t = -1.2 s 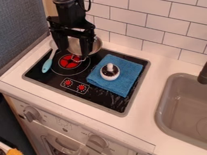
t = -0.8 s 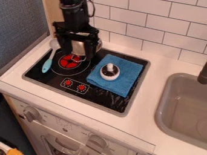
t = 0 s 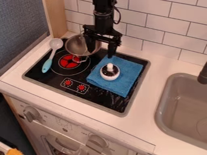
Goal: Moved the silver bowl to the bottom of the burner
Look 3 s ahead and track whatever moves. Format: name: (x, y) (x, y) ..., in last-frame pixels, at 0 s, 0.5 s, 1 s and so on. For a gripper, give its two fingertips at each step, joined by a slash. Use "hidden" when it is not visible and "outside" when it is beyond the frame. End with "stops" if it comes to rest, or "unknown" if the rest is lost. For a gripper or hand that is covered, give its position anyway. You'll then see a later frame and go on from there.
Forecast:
silver bowl: (83, 46) (83, 47) (81, 46) (75, 38) (68, 47) (61, 61) (54, 75)
black robot gripper: (91, 52)/(110, 58) (87, 52)/(103, 57) (93, 54)/(98, 56) (86, 38)/(90, 40) (78, 46)/(87, 48) (70, 61)/(84, 63) (62, 75)/(82, 78)

